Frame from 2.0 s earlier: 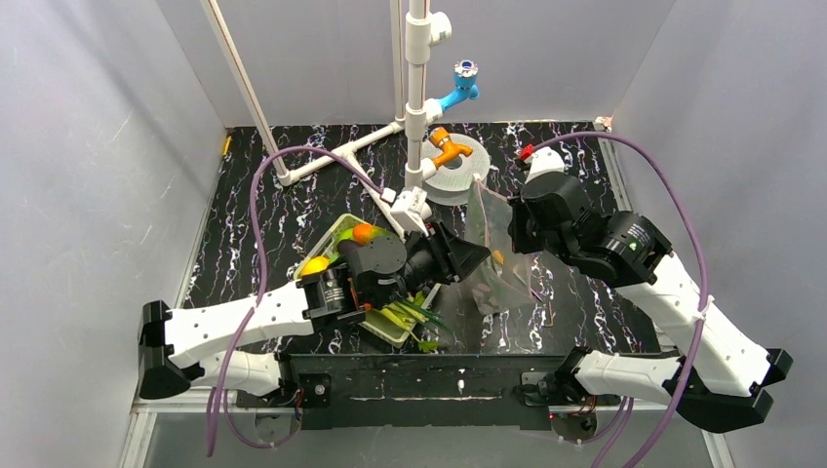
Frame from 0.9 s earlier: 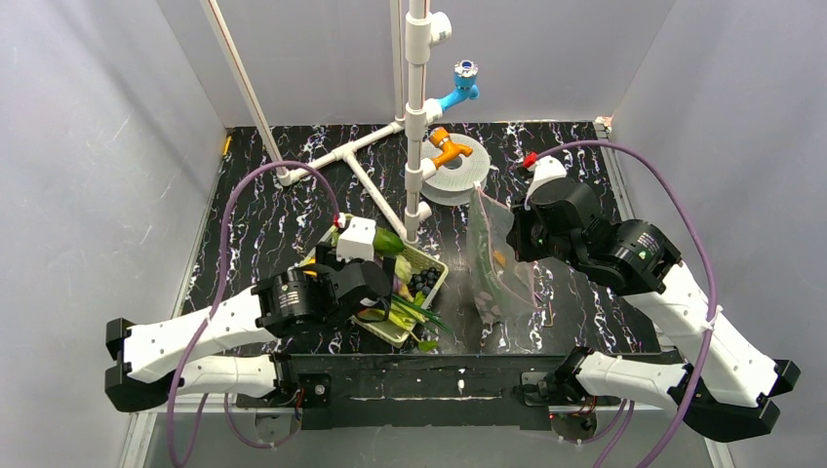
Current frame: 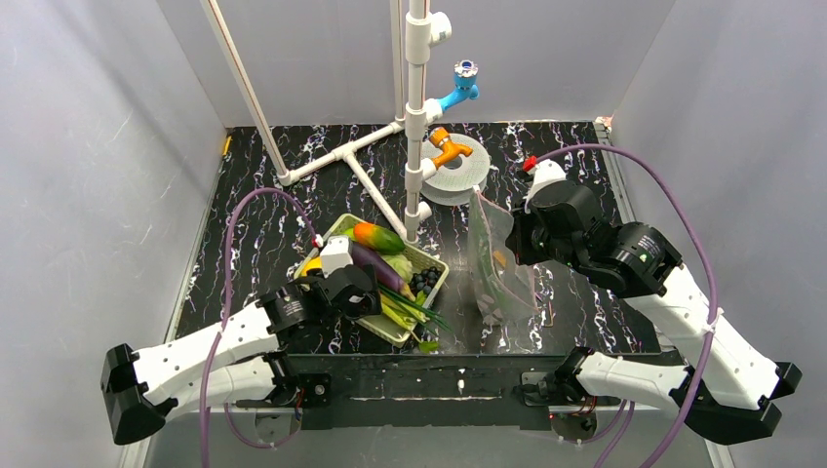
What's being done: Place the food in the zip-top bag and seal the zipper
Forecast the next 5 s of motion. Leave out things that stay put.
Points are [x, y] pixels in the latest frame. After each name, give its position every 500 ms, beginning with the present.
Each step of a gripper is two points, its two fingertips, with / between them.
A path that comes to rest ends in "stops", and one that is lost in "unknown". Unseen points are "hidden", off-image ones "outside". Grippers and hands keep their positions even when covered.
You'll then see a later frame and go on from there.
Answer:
orange fruit: hidden hidden hidden [384, 270] [441, 247] [500, 249] [477, 248] [478, 263] [481, 278] [484, 293] [486, 303]
robot's left gripper: [346, 297]/[380, 297] [347, 296]/[384, 296] [352, 293]/[382, 295] [374, 270]/[398, 273] [454, 241]/[465, 251] [499, 244]/[513, 258] [469, 245]/[492, 257] [464, 246]/[493, 262] [428, 244]/[453, 260] [385, 271]/[416, 283] [349, 291]/[381, 296]

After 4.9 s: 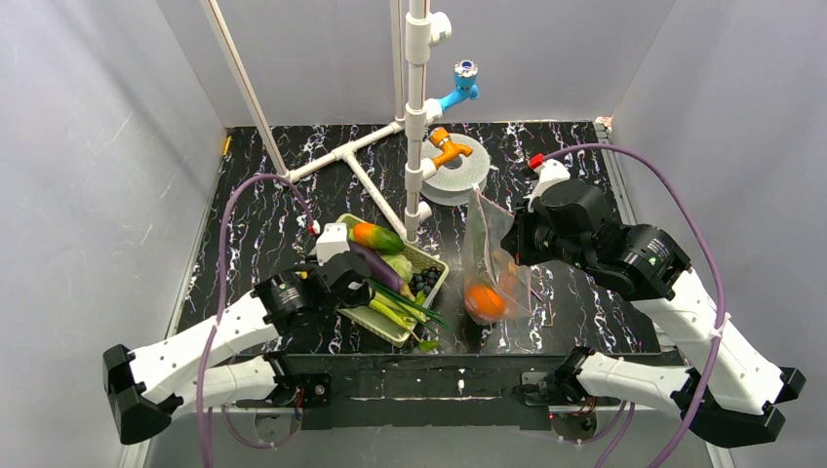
green cucumber: hidden hidden hidden hidden [358, 258] [430, 242] [482, 252] [488, 254] [489, 256] [489, 255] [486, 287]
robot's left gripper: [340, 286]/[365, 287] [339, 286]/[366, 287] [345, 292]/[359, 292] [350, 281]/[363, 280] [359, 274]/[371, 274] [464, 249]/[468, 252] [492, 268]/[497, 265] [491, 269]/[498, 264] [491, 273]/[502, 273] [478, 277]/[500, 280] [466, 270]/[493, 278]

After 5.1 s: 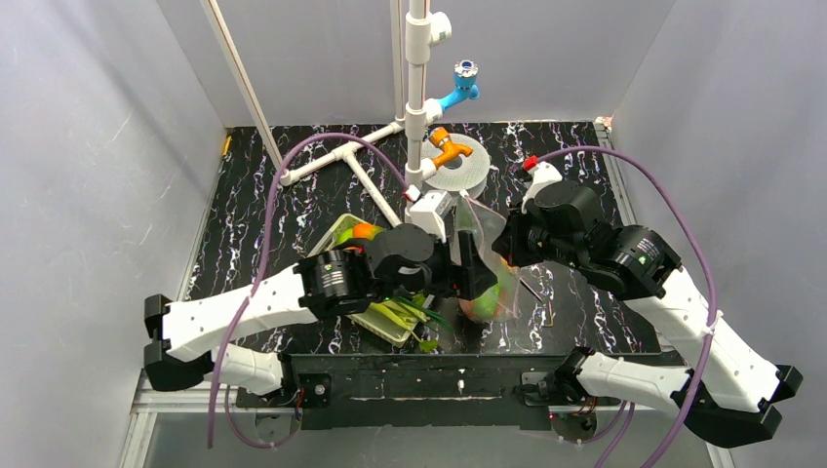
purple eggplant: hidden hidden [381, 277] [381, 277] [381, 277] [380, 277] [377, 278] [372, 266] [418, 251] [491, 289] [491, 292]
robot's left gripper: [467, 271]/[496, 279] [411, 263]/[440, 273] [335, 280]/[378, 284] [348, 295]/[378, 278] [361, 292]/[378, 264] [360, 290]/[372, 264] [363, 279]/[369, 266] [363, 262]/[370, 251] [446, 240]/[450, 239] [491, 278]/[495, 275] [484, 279]/[491, 270]

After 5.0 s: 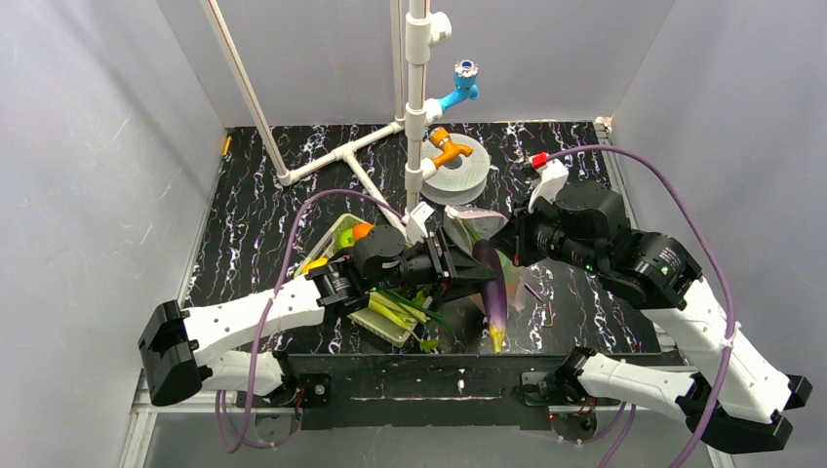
orange fruit: [478, 300] [463, 298] [461, 296] [473, 312] [469, 318] [472, 322] [476, 320] stops
green cucumber: hidden [473, 293] [471, 291] [474, 291] [477, 296] [480, 299] [485, 298] [487, 299] stops
purple eggplant: [491, 292] [479, 275] [474, 268] [465, 271] hidden hidden hidden hidden hidden hidden hidden
robot's left gripper: [487, 284]/[494, 276] [464, 265]/[470, 253] [464, 259]/[471, 247] [459, 261]/[472, 238] [457, 258]/[472, 246] [450, 256]/[474, 256] [380, 257]/[414, 259] [325, 281]/[365, 281] [317, 284]/[360, 284] [340, 264]/[377, 264] [342, 254]/[380, 261]
robot's right gripper: [491, 239]/[491, 239] [481, 251]/[481, 251] [483, 254]/[483, 254] [487, 255]/[487, 255] [497, 255]/[497, 255] stops

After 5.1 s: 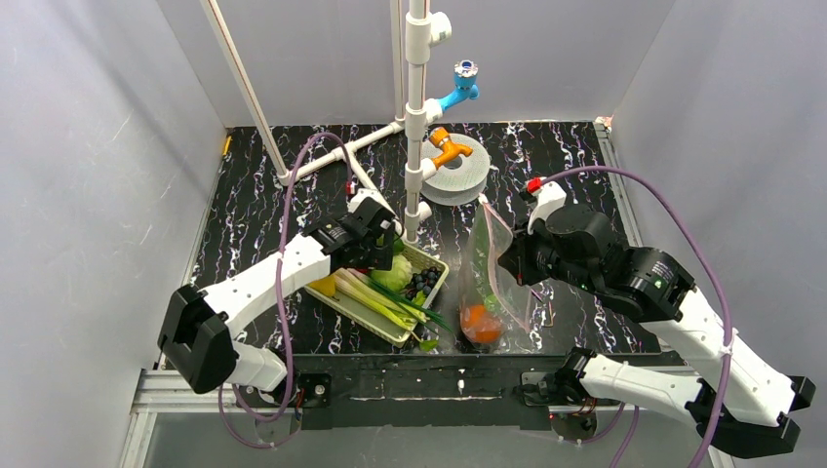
orange fruit: [481, 325] [482, 325] [481, 325] [482, 327] [482, 328] [481, 330] [479, 330] [479, 332] [474, 343] [481, 327] [488, 315]
red pepper: [360, 260] [360, 260] [360, 261] [359, 262] [359, 265] [366, 262] [422, 252] [485, 269] [473, 260] [438, 263] [389, 275]
robot's left gripper: [343, 254]/[381, 260] [342, 251]/[376, 261] [348, 254]/[374, 260] [346, 256]/[372, 261] [346, 259]/[372, 264] [355, 257]/[380, 261] [450, 266]/[458, 279] [470, 248]/[487, 259] [454, 256]/[477, 262] [447, 254]/[472, 263] [379, 268]/[407, 273]
robot's right gripper: [501, 259]/[501, 259] [502, 260]/[502, 260] [502, 260]/[502, 260] [506, 260]/[506, 260] [504, 261]/[504, 261] [495, 260]/[495, 260] [484, 259]/[484, 259] [490, 265]/[490, 265] [487, 264]/[487, 264] [489, 257]/[489, 257] [505, 250]/[505, 250]

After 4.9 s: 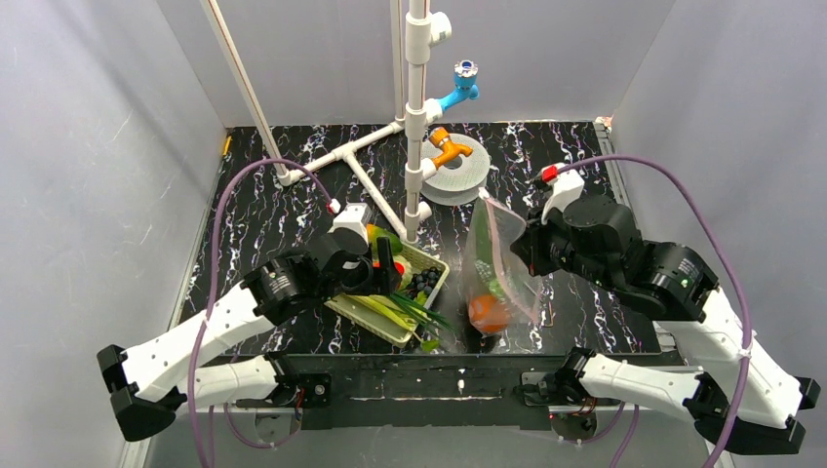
clear zip-top bag: [500, 265] [469, 284] [462, 295] [467, 289] [467, 294] [466, 300] [467, 302] [471, 299] [474, 311] [471, 310] [469, 295]
orange fruit: [488, 313] [486, 319] [482, 328] [480, 330] [472, 336] [462, 344] [460, 346] [463, 350] [463, 359] [462, 357] [469, 344]
green cucumber: [495, 290] [494, 293] [484, 300] [487, 305] [486, 313] [481, 324] [483, 327] [487, 334] [489, 344] [485, 340] [486, 327]
red pepper: [388, 271] [391, 283] [433, 277] [446, 275] [448, 275] [448, 273] hidden [463, 265] [457, 272] [454, 273] [468, 279]
robot's left gripper: [373, 273]/[400, 277] [375, 281]/[400, 284] [422, 274]/[436, 278] [444, 267]/[459, 270] [436, 273]/[458, 273] [446, 267]/[462, 262] [458, 271]/[477, 267] [456, 263]/[476, 274] [464, 276]/[485, 293] [450, 277]/[476, 296] [447, 282]/[477, 306]
robot's right gripper: [513, 245]/[513, 245] [456, 273]/[456, 273] [443, 277]/[443, 277] [469, 268]/[469, 268] [459, 268]/[459, 268] [454, 271]/[454, 271] [459, 274]/[459, 274] [472, 279]/[472, 279] [466, 278]/[466, 278] [468, 280]/[468, 280] [466, 258]/[466, 258]

